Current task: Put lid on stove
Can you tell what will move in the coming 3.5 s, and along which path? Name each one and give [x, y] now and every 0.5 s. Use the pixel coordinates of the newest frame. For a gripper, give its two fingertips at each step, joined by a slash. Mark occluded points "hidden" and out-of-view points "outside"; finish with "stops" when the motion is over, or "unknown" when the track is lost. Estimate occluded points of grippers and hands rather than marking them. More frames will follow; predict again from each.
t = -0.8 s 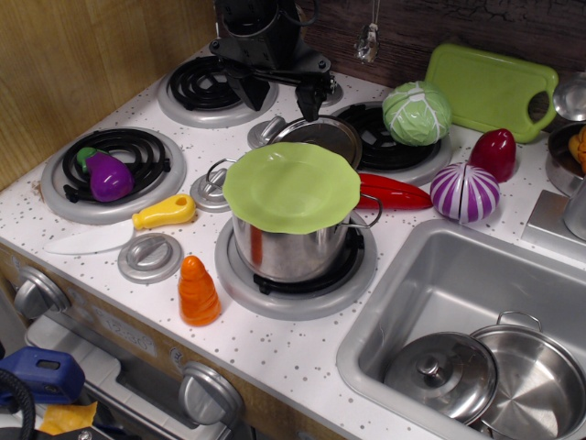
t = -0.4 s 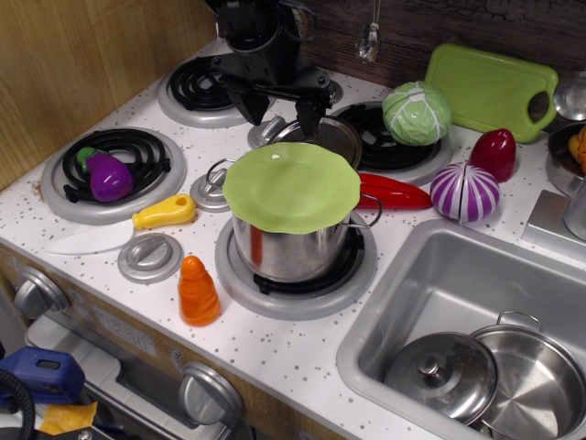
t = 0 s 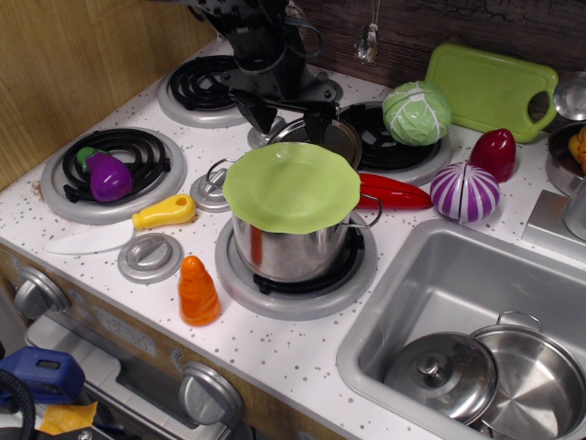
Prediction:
round steel pot lid: [313, 151] [313, 151] [313, 151] [312, 151] [309, 151] [266, 118] [221, 90] [201, 77]
black robot gripper: [265, 133]/[318, 142] [273, 145]/[322, 154] [282, 158]/[326, 166] [287, 159]/[320, 165] [298, 159]/[308, 161] [257, 120]/[270, 124] [215, 93]/[228, 98] [193, 81]/[205, 85]

